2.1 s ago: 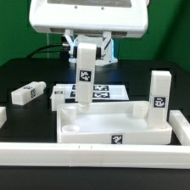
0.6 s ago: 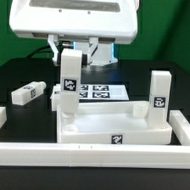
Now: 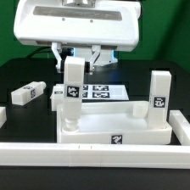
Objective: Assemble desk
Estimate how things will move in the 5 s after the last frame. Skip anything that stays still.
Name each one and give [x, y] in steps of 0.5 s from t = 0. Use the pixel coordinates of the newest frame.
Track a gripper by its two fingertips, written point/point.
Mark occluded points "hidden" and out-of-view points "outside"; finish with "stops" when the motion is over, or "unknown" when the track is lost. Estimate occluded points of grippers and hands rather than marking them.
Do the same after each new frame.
white desk leg: [73, 91] [74, 96] [73, 99] [72, 101] stops
gripper: [65, 72]/[83, 73] [66, 77]/[83, 78] [64, 81]/[81, 82] [64, 81]/[81, 83] [54, 81]/[90, 84] [54, 63]/[95, 65] [60, 69]/[99, 69] [53, 54]/[93, 51] [50, 71]/[91, 71] [48, 78]/[89, 77] [58, 78]/[80, 77]

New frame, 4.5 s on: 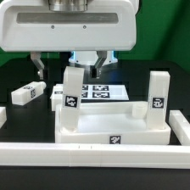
white desk leg: [72, 101] [71, 101] [71, 101] [73, 101] [77, 102] [83, 103] [83, 103] [83, 104] [83, 104] [83, 104] [85, 104]
white desk top: [111, 123] [112, 123] [113, 123] [116, 123] [119, 123] [116, 122] [115, 121] stops
white desk leg: [158, 102] [159, 102] [160, 102] [163, 101] [167, 100] [165, 97] [165, 97] stops
gripper: [48, 78]/[89, 77] [58, 78]/[80, 77] [61, 77]/[79, 77] [63, 77]/[79, 79] [66, 77]/[76, 80] [75, 76]/[80, 81] [78, 75]/[87, 83] [76, 76]/[104, 82] [64, 79]/[102, 79] [63, 81]/[103, 78] [73, 80]/[94, 78]

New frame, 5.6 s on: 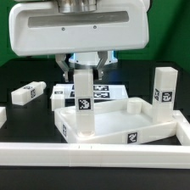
white desk leg: [85, 104] [88, 104] [100, 104] [105, 105] [105, 105] [105, 105] [106, 105] [106, 105] [106, 105] [108, 105] [117, 105]
white desk leg: [164, 96] [161, 93] [158, 89] [159, 88] [159, 88] [159, 88] [159, 88] [159, 88] [159, 88] [157, 87] [160, 87]
gripper: [74, 80]/[92, 79] [77, 80]/[93, 81] [91, 79]/[99, 83] [95, 78]/[107, 86] [87, 79]/[116, 85] [84, 82]/[123, 82] [84, 85]/[124, 80] [92, 84]/[114, 81] [94, 84]/[112, 82] [97, 83]/[113, 83] [107, 82]/[118, 85]

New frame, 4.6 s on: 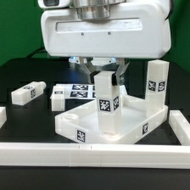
white desk leg: [108, 105] [119, 105] [122, 105] [123, 105] [123, 105] [123, 105] [123, 105] [123, 105] [127, 106] [130, 107] [134, 107]
white desk top: [112, 119] [117, 119] [118, 119] [118, 119] [118, 119] [118, 119] [118, 119] [118, 119] [120, 119] [121, 120] [122, 120]
white desk leg: [157, 87] [161, 87] [162, 87] stops
gripper: [99, 82]/[115, 84] [110, 82]/[120, 86] [113, 81]/[122, 87] [107, 80]/[133, 87] [106, 84]/[144, 85] [105, 86]/[146, 84] [111, 87]/[136, 85] [115, 86]/[133, 85] [115, 85]/[132, 86] [118, 86]/[130, 89] [126, 86]/[131, 90]

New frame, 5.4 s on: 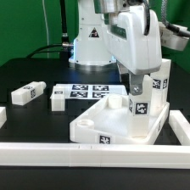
white desk leg: [139, 108] [139, 108] [139, 108] [139, 108] [140, 108] [141, 108] [141, 108] [144, 108] [158, 108] [161, 109] [161, 109]
white desk top: [121, 120] [121, 120] [121, 120] [121, 120] [122, 120] [124, 120] [125, 120] [126, 120] [130, 122] stops
gripper: [126, 84]/[135, 92] [127, 85]/[154, 91] [126, 86]/[162, 89] [123, 89]/[164, 89] [123, 90]/[160, 88] [133, 90]/[150, 88] [133, 89]/[151, 90] [139, 88]/[153, 91] [153, 87]/[162, 92] [147, 86]/[172, 93] [142, 88]/[180, 91]

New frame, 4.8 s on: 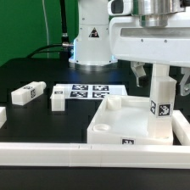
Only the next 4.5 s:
white desk leg: [162, 109] [161, 109] [160, 109] [159, 109] [157, 109] [156, 109] [160, 109] [169, 109] [172, 110] [172, 110]
white desk top: [131, 122] [131, 122] [130, 122] [130, 122] [129, 122] [129, 123] [131, 123] [135, 125] [137, 125] [137, 125]
white desk leg: [160, 83] [160, 83] [160, 83] [161, 83] [160, 83] [160, 83] [158, 83] [154, 83] [152, 83] [152, 83]
gripper: [145, 87]/[180, 92] [141, 89]/[181, 90] [140, 89]/[180, 88] [150, 89]/[170, 88] [149, 89]/[168, 88] [146, 88]/[163, 89] [158, 87]/[170, 90] [168, 86]/[176, 91] [160, 85]/[188, 92] [157, 87]/outside

